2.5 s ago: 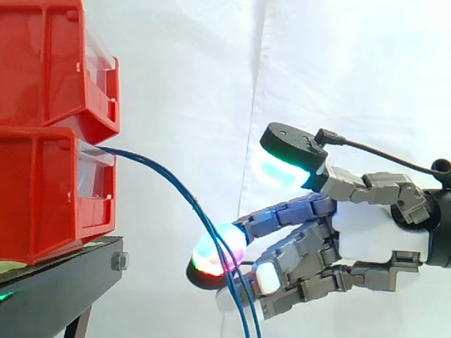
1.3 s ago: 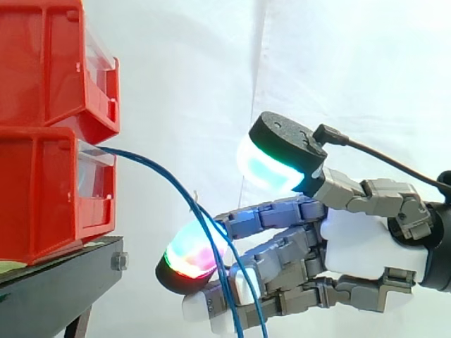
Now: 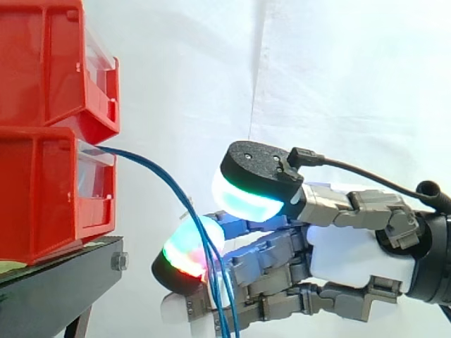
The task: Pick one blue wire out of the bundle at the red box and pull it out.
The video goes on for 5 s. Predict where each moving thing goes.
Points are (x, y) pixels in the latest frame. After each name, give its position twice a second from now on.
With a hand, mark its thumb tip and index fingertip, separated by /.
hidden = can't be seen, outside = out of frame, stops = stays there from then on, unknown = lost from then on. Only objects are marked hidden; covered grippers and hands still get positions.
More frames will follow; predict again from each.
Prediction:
blue wire: (199, 223) (209, 217) (217, 208) (229, 196) (241, 188) (235, 187) (228, 200) (240, 194) (251, 188) (271, 181) (270, 182)
bundle of blue wires: (197, 220) (203, 216) (208, 211) (218, 203) (230, 193) (229, 188) (225, 202) (237, 196) (248, 190) (259, 187) (259, 188)
five-fingered robot hand: (227, 195)/(190, 234) (223, 185)/(184, 220) (219, 176)/(177, 204) (220, 150)/(177, 188) (220, 145)/(183, 176) (220, 153)/(192, 175) (228, 176)/(201, 199) (240, 170)/(210, 192) (252, 165)/(219, 185) (264, 151)/(227, 179) (251, 123)/(227, 181)

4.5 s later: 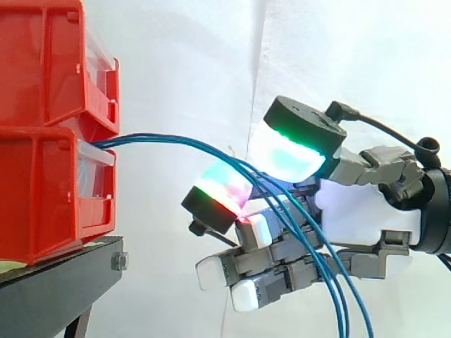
blue wire: (271, 181) (270, 182) (282, 175) (276, 169) (271, 166) (268, 164) (265, 164) (259, 166) (256, 166) (268, 167) (269, 168)
bundle of blue wires: (259, 187) (259, 188) (269, 180) (273, 172) (269, 170) (266, 167) (263, 167) (256, 167) (253, 170) stops
five-fingered robot hand: (264, 151)/(227, 179) (251, 123)/(227, 181) (263, 106)/(232, 171) (259, 128)/(237, 164) (255, 134)/(237, 164) (256, 134)/(237, 161) (254, 135)/(234, 161) (248, 137)/(225, 161) (245, 137)/(219, 161) (252, 123)/(219, 162) (251, 114)/(221, 164)

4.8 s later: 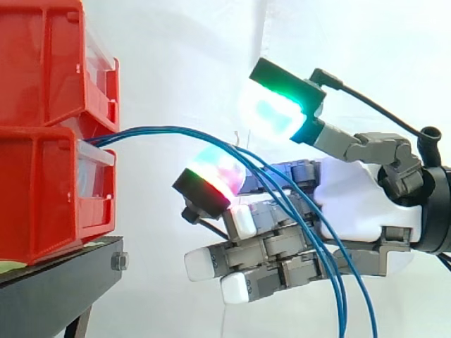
blue wire: (271, 168) (267, 168) (264, 168) (290, 153) (311, 141) (301, 141) (289, 142) (297, 141) stops
bundle of blue wires: (253, 173) (256, 173) (258, 173) (272, 154) (283, 137) (253, 162) (206, 206) (203, 211) (197, 215) stops
five-fingered robot hand: (252, 108)/(220, 163) (251, 123)/(223, 164) (250, 138)/(227, 165) (261, 126)/(241, 147) (273, 113)/(254, 133) (279, 122)/(260, 140) (289, 134)/(270, 150) (300, 134)/(280, 149) stops

